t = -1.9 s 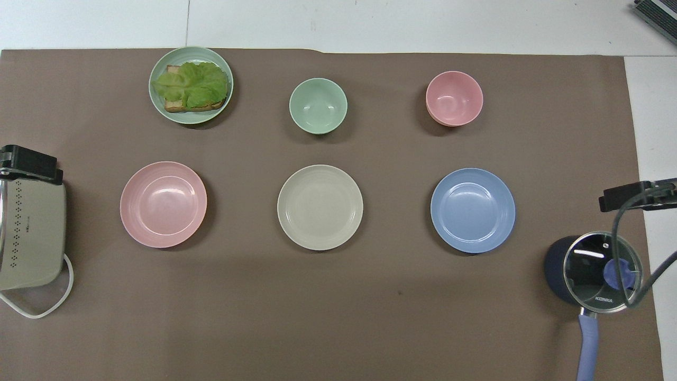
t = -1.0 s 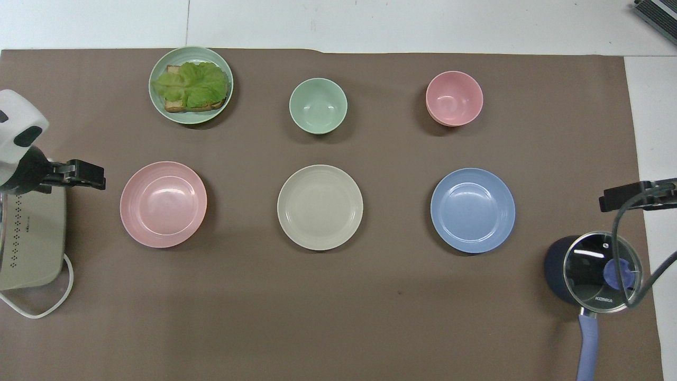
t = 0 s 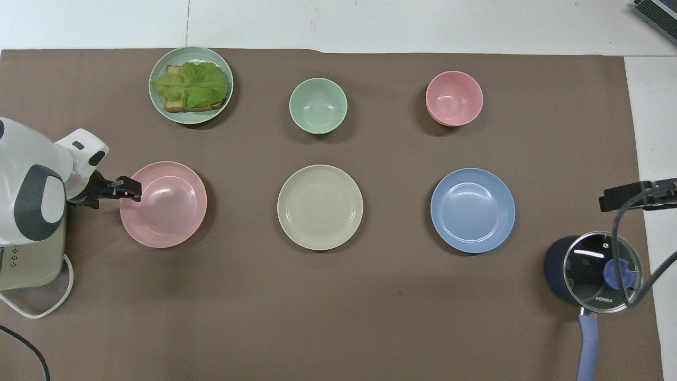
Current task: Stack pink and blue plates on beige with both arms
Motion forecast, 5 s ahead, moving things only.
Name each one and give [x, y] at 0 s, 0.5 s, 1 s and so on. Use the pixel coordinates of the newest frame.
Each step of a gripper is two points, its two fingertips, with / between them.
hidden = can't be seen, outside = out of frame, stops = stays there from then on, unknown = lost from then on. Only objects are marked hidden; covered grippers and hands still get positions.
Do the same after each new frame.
pink plate: [163, 204] [166, 203] [174, 187] [205, 180] [288, 178] [315, 189] [318, 200] [320, 205] stops
robot's left gripper: [141, 202]/[103, 209] [128, 210]/[123, 211] [126, 197]/[125, 198] [182, 193]/[181, 193] [248, 195]/[246, 196] [276, 211]/[274, 212] [282, 209]/[272, 215] [243, 178]/[204, 194] [101, 162]/[38, 165] outside outside

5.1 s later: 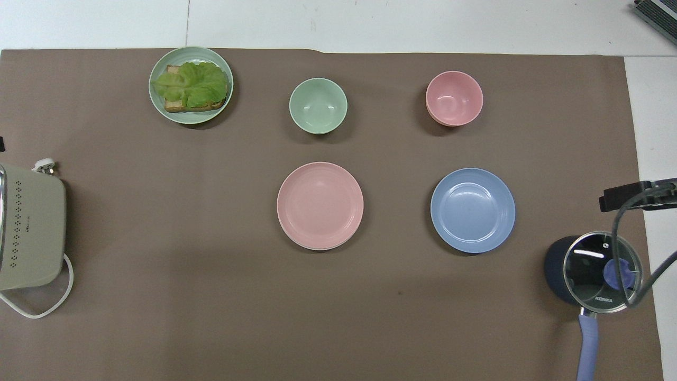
blue plate: [473, 210] [473, 210] [473, 210] [473, 210] [473, 210] [473, 210] [472, 208] [469, 201] [450, 191] [361, 188] [331, 188]
robot's right gripper: [669, 201]/[606, 204] [669, 200]/[606, 203] [669, 200]/[606, 203] [654, 187]/[594, 190] [565, 181]/[522, 187] [539, 202]/[502, 209] [519, 212]/[499, 214] [513, 202]/[512, 203] [476, 182]/[474, 182] [403, 186]/[401, 186] [370, 195]/[368, 195]

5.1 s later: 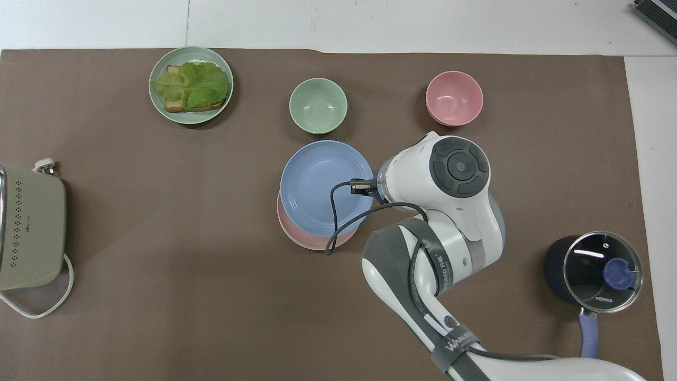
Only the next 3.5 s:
blue plate: [327, 188] [315, 195] [319, 200] stops
robot's right gripper: [366, 196]/[364, 196] [357, 199]/[355, 199] [365, 204]/[363, 204] [383, 198]/[355, 197] [455, 161]/[412, 158] [545, 160]/[495, 154] [630, 175]/[570, 170] [656, 195]/[592, 192]

